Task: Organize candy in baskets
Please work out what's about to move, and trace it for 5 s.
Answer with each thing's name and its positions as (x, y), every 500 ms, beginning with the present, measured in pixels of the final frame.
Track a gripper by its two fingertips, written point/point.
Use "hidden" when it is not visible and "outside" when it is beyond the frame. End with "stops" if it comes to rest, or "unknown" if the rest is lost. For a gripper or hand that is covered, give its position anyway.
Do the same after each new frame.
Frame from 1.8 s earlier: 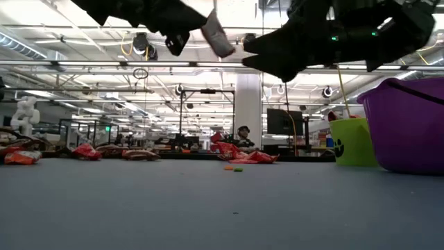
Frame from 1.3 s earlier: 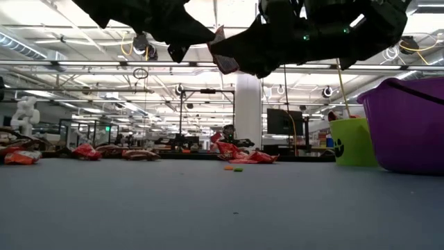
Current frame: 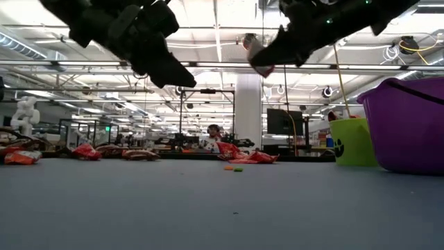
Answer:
white and red candy packet: (259, 56) (312, 81) (350, 100) (355, 113) hidden hidden hidden hidden hidden hidden hidden
orange and white candy packet: (132, 152) (132, 152) (132, 152) (132, 152) (132, 152) (132, 152) (132, 152) (132, 152) (132, 152) (141, 142) (163, 118)
robot's left gripper: (194, 84)/(191, 79) (191, 86)/(188, 80) (192, 87)/(190, 82) (189, 93)/(186, 88) (197, 81)/(195, 76) (173, 104)/(176, 105) (133, 121)/(142, 124) (119, 146)/(128, 150) (124, 151)/(133, 154) (126, 154)/(131, 156) (133, 151)/(134, 151)
robot's right gripper: (252, 63)/(252, 63) (311, 88)/(312, 88) (349, 101)/(351, 100) (359, 116)/(364, 113) (310, 87)/(319, 88) (269, 58)/(273, 65) (270, 36)/(269, 46) (268, 35)/(266, 45) stops

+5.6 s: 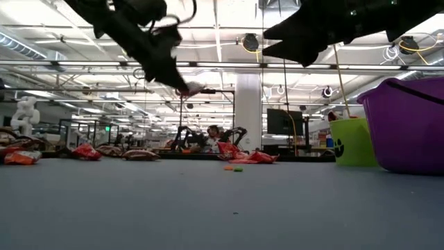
orange and white candy packet: (190, 89) (216, 27) (221, 24) (222, 24) (229, 29) (266, 52) (302, 74) (331, 94) (334, 105) (336, 116) (334, 120)
robot's left gripper: (189, 89)/(189, 89) (209, 30)/(208, 29) (214, 26)/(214, 25) (215, 29)/(214, 28) (210, 45)/(207, 39) (202, 64)/(197, 56) (210, 85)/(206, 78) (212, 95)/(209, 88) (212, 96)/(208, 90) (212, 96)/(208, 89) (211, 91)/(208, 85)
robot's right gripper: (264, 36)/(263, 52) (245, 36)/(246, 51) (224, 7)/(225, 27) (216, 16)/(217, 21) (217, 23)/(217, 25) (250, 51)/(250, 52) (306, 74)/(308, 74) (324, 93)/(326, 93) (332, 114)/(334, 114) (336, 124)/(339, 123) (325, 100)/(334, 101)

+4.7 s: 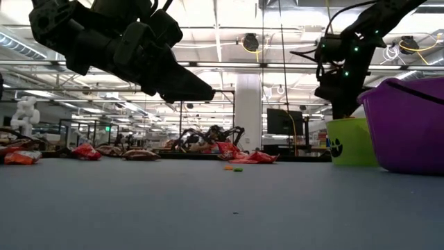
orange Reese's packet: hidden hidden hidden hidden hidden hidden hidden hidden (185, 78) (196, 37) (210, 16)
robot's left gripper: (212, 96)/(208, 89) (199, 83)/(196, 76) (152, 92)/(156, 93) (136, 111)/(143, 113) (102, 136)/(112, 142) (89, 152)/(98, 159) (92, 158)/(94, 160) (113, 147)/(113, 147) (168, 103)/(168, 102) (186, 17)/(185, 16) (201, 12)/(200, 11)
robot's right gripper: (336, 123)/(340, 123) (313, 83)/(321, 85) (278, 41)/(278, 52) (263, 13)/(258, 26) (259, 6)/(255, 18) (261, 13)/(255, 24) (261, 12)/(256, 24) (261, 15)/(256, 27) (261, 20)/(255, 33) (248, 31)/(243, 45) (249, 5)/(238, 24)

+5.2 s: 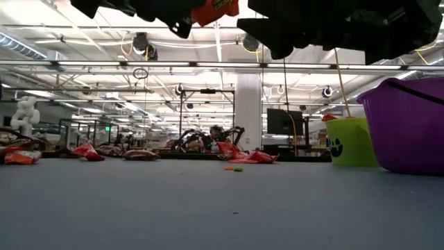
orange Reese's packet: (215, 8) (219, 8) (218, 8) (227, 25) (280, 54) (309, 82) (330, 110) (340, 121) hidden hidden hidden
robot's left gripper: outside outside (214, 1)/outside (189, 64)/(178, 53) (185, 88)/(177, 81) (186, 89)/(180, 83) (186, 90)/(181, 84) (186, 90)/(181, 84) (186, 90)/(181, 84) (195, 76)/(191, 68) (175, 98)/(168, 93)
robot's right gripper: (248, 4)/(238, 22) outside/(214, 15) outside/(217, 3) (224, 16)/(223, 20) (278, 55)/(280, 55) (323, 91)/(326, 89) (327, 110)/(330, 109) (339, 120)/(342, 118) (345, 119)/(353, 114) (306, 78)/(314, 81) (279, 63)/(280, 71)

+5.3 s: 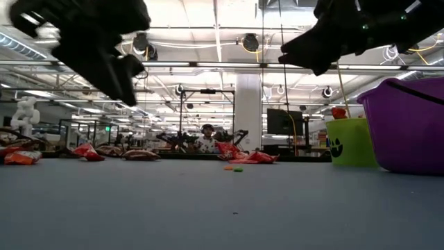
orange Reese's packet: (8, 151) (8, 151) (8, 151) hidden hidden (14, 149) (76, 128) (174, 79) (218, 63) (225, 61) (235, 55)
orange and white candy packet: (23, 158) (23, 158) (23, 158) (24, 158) (26, 158) (33, 158) stops
robot's left gripper: (130, 105)/(114, 97) (6, 109)/outside (30, 133)/(23, 139) (9, 148)/(6, 157) outside outside (78, 117)/(78, 117) (180, 59)/(180, 58) (221, 49)/(221, 48) (225, 43)/(225, 43) (207, 64)/(202, 61)
robot's right gripper: (281, 49)/(279, 59) (282, 43)/(279, 54) (274, 56)/(272, 66) (274, 56)/(272, 66) (274, 57)/(272, 67) (275, 57)/(272, 67) (275, 56)/(273, 68) (265, 56)/(258, 70) (229, 66)/(224, 75) (216, 76)/(215, 79) (217, 77)/(216, 78)

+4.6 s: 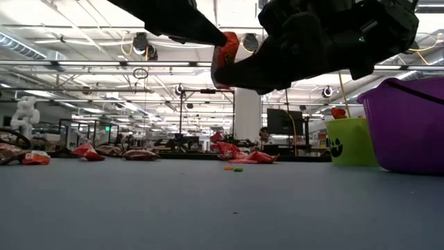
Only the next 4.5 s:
orange Reese's packet: (225, 60) (238, 53) (268, 55) (313, 77) (334, 99) (336, 108) (338, 117) stops
robot's left gripper: (226, 41)/(225, 41) (195, 77)/(189, 74) (206, 116)/(199, 118) (223, 129)/(218, 129) (223, 129)/(217, 129) (222, 129)/(217, 130) (223, 129)/(218, 129) (200, 102)/(194, 100) (107, 107)/(101, 107) (80, 119)/(76, 122)
robot's right gripper: (216, 76)/(215, 78) (221, 77)/(220, 78) (268, 68)/(269, 69) (324, 91)/(326, 91) (341, 115)/(344, 115) (350, 135)/(353, 135) (347, 120)/(356, 119) (321, 86)/(329, 89) (304, 82)/(306, 87) (299, 65)/(298, 72)

